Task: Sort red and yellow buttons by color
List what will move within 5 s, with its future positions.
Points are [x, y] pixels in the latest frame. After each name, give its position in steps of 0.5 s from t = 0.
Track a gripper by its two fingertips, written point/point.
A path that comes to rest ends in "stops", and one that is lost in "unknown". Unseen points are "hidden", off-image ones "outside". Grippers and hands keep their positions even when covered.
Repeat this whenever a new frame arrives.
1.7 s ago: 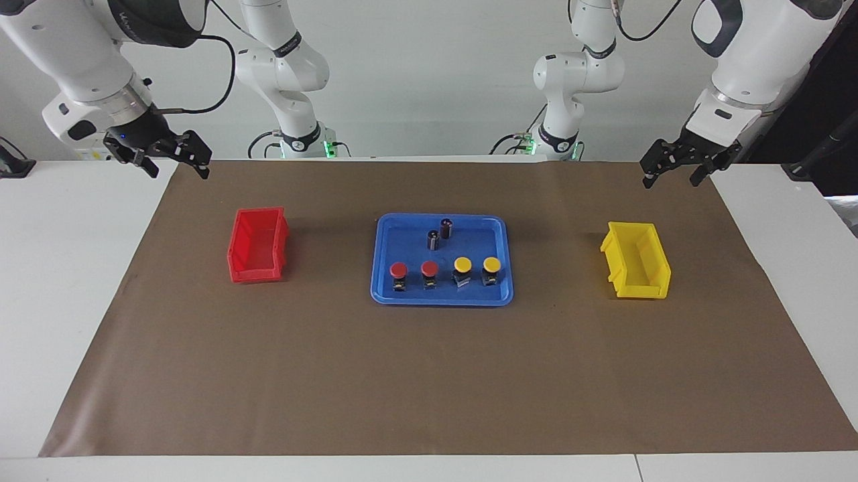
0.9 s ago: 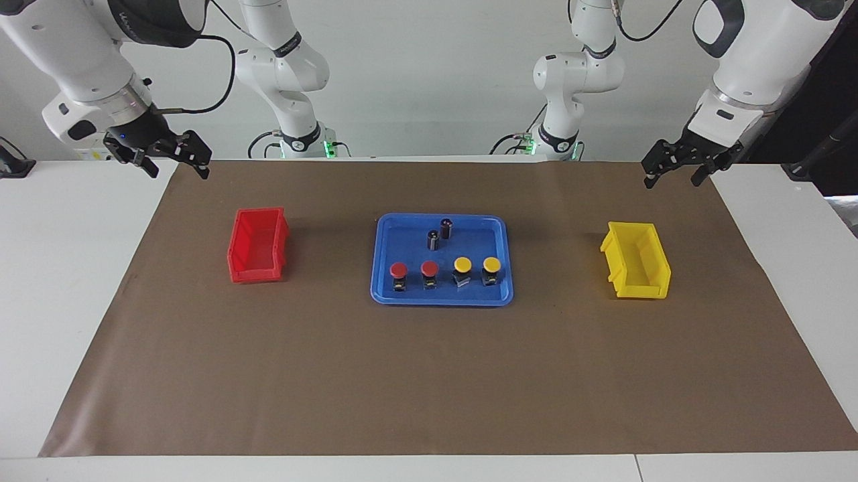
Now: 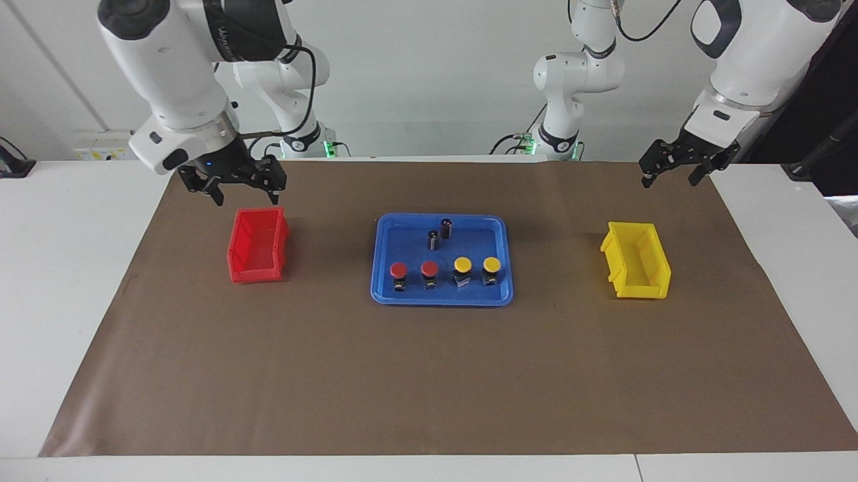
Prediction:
red push button: [398, 276] [398, 276] [398, 276] [398, 276] [398, 276] [398, 276] [392, 274] [303, 246] [265, 235] [260, 233] [257, 232]
robot's left gripper: [648, 184]/[692, 182] [647, 184]/[691, 182] [648, 184]/[692, 182] [641, 184]/[685, 183] [641, 185]/[684, 183] [606, 201]/[647, 196] [558, 228]/[597, 222] [505, 253]/[541, 246] [488, 264]/[522, 256] [483, 264]/[515, 257] [477, 269]/[508, 261]
robot's right gripper: [216, 199]/[266, 198] [334, 234]/[381, 236] [376, 263]/[415, 264] [380, 275]/[412, 277] [385, 276]/[413, 277] [387, 277]/[409, 277] [388, 277]/[404, 277] [301, 248]/[320, 247] [245, 232]/[263, 230] stops

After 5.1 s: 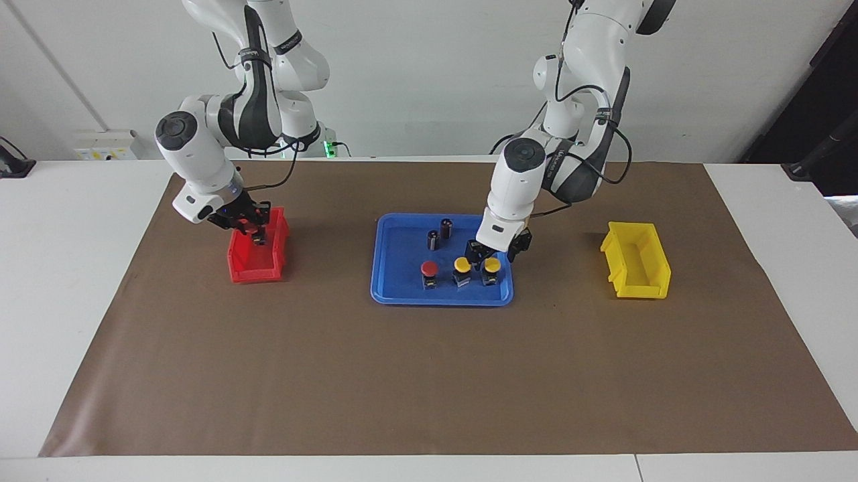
yellow push button: [491, 270] [510, 261] [529, 251] [549, 241] [640, 232] [644, 244] [640, 247] stops
robot's left gripper: [478, 269]/[508, 261] [480, 271]/[507, 264] [489, 269]/[503, 264] [547, 238]/[564, 233] [651, 222]/[669, 220] [641, 242]/[658, 240] [635, 243]/[651, 241] stops
robot's right gripper: [246, 233]/[262, 231] [250, 230]/[265, 228] [251, 228]/[266, 226] [247, 228]/[269, 225] [240, 225]/[263, 222] [289, 231]/[317, 227] [400, 246]/[429, 243] [416, 275]/[443, 272] stops

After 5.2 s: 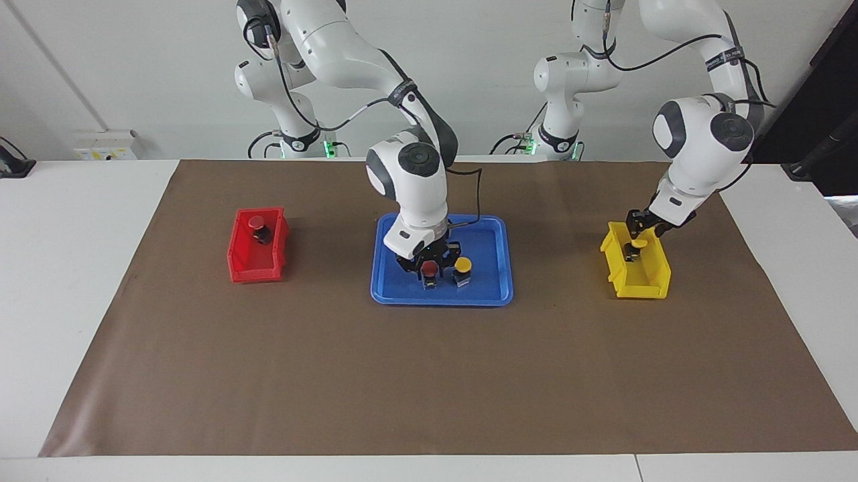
red push button: [429, 274] [427, 273] [399, 261] [293, 250] [238, 253] [247, 249] [251, 249] [255, 249] stops
yellow push button: [461, 272] [461, 272] [461, 272] [461, 272] [461, 272] [461, 272] [461, 272] [461, 272] [462, 272] [505, 275] [606, 251]
robot's left gripper: [634, 237]/[657, 235] [593, 231]/[631, 226] [525, 237]/[562, 229] [471, 259]/[507, 248] [447, 264]/[481, 253] [446, 266]/[477, 257] [448, 271]/[474, 263] [451, 272]/[471, 266] [454, 272]/[469, 267] [496, 276]/[512, 269] [604, 245]/[622, 241]
robot's right gripper: [420, 278]/[440, 276] [422, 277]/[438, 275] [392, 264]/[410, 263] [270, 247]/[289, 244] [223, 257]/[241, 253] [237, 251]/[254, 248] [241, 250]/[258, 247] [246, 252]/[262, 250] [248, 253]/[264, 250] stops

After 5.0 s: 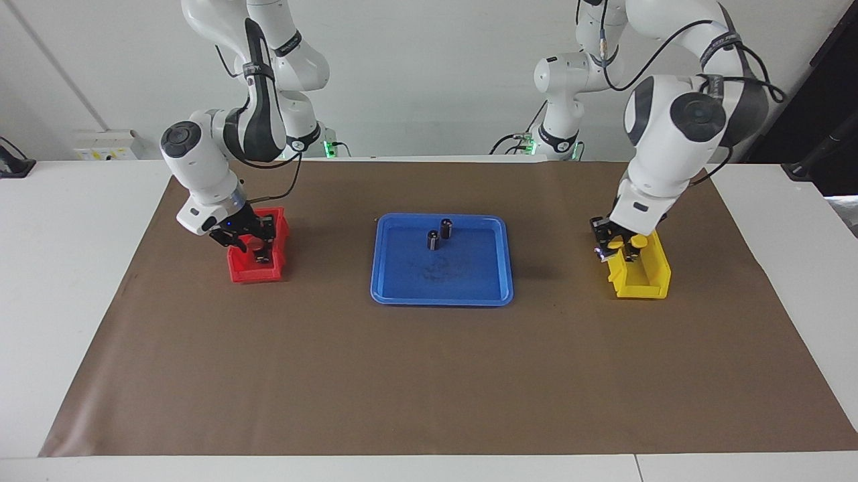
yellow push button: [609, 250] [659, 247] [650, 260] [643, 265] stops
robot's left gripper: [607, 244]/[625, 240] [658, 241]/[677, 239] [647, 255]/[665, 254] [640, 260]/[657, 260] [632, 262]/[649, 263] [631, 266]/[648, 267] [634, 267]/[651, 268] [634, 268]/[651, 269] [631, 269]/[653, 270] [638, 262]/[662, 263] [658, 228]/[700, 229]
robot's right gripper: [245, 251]/[269, 247] [237, 241]/[265, 235] [201, 198]/[247, 192] [164, 187]/[215, 184] stops

